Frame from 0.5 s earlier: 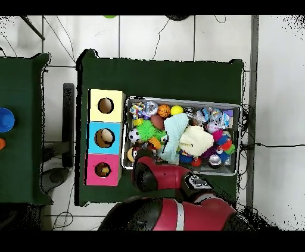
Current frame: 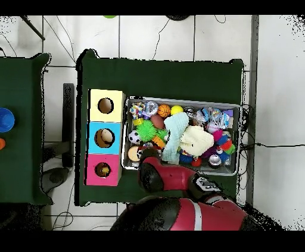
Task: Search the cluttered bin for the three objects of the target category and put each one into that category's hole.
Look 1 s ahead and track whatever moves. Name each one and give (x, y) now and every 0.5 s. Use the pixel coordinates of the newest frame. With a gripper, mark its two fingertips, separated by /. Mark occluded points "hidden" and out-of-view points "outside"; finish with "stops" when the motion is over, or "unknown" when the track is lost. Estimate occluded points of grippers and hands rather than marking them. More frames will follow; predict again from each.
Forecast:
light blue cloth: (174, 137) (177, 134) (181, 130)
orange toy brick: (159, 142) (152, 138) (145, 146)
multicolored patterned packet: (150, 150) (154, 156) (156, 157)
gripper: (143, 142)/(151, 142) (159, 146)/(167, 146) (171, 146)/(180, 146)

